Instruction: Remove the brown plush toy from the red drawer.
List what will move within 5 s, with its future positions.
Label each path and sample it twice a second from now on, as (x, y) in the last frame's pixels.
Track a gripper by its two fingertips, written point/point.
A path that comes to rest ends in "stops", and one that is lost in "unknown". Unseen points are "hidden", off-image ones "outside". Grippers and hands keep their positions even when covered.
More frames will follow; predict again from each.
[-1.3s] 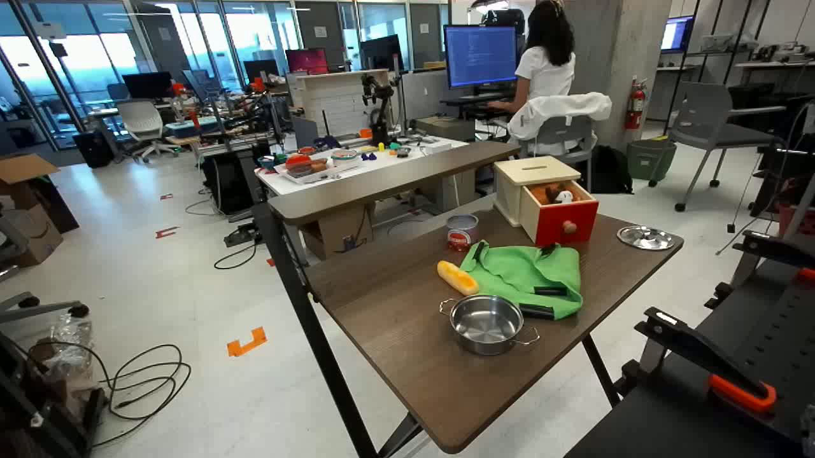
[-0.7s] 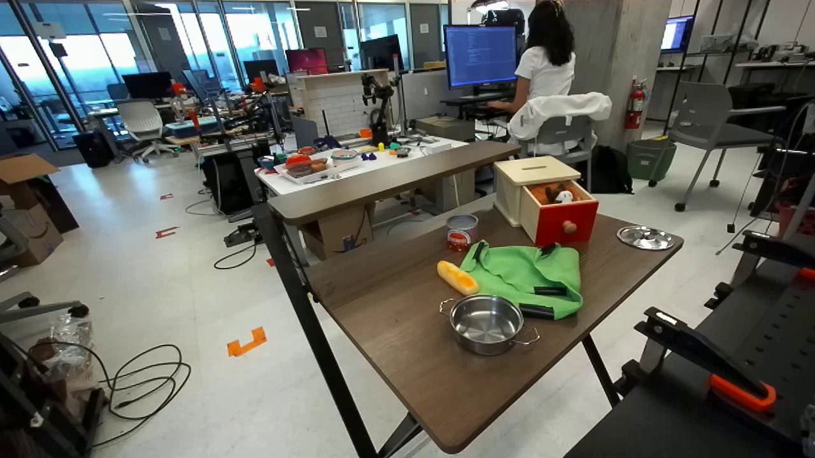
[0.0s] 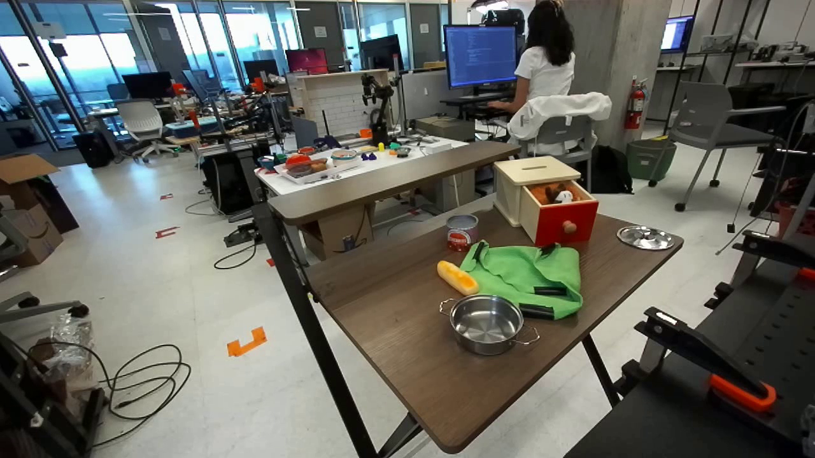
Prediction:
gripper: outside outside outside outside (730, 57)/(704, 64) (658, 130)/(623, 142) (624, 170)/(589, 182) (603, 169)/(569, 179) (583, 174)/(550, 183) (573, 191)/(544, 199) (565, 204)/(554, 208)

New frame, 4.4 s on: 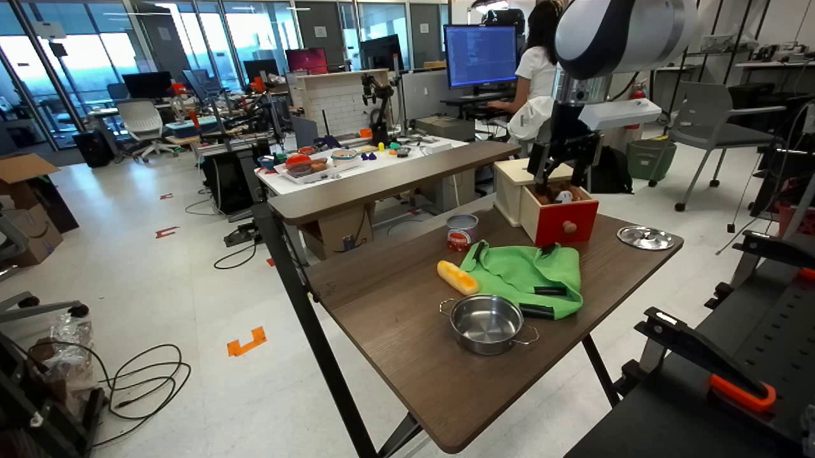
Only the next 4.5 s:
brown and white plush toy: (559, 196) (559, 188) (560, 180) (568, 178) (604, 205) (640, 231) (657, 249) (643, 254) (635, 257) (635, 257)
gripper: (575, 186)/(542, 195) (567, 203)/(552, 208) (561, 202)/(556, 203) (567, 172)/(562, 173) (623, 195)/(618, 196) (665, 236)/(660, 237) (665, 254)/(660, 256) (649, 260)/(644, 262) (643, 250)/(626, 257) (651, 233)/(617, 245)

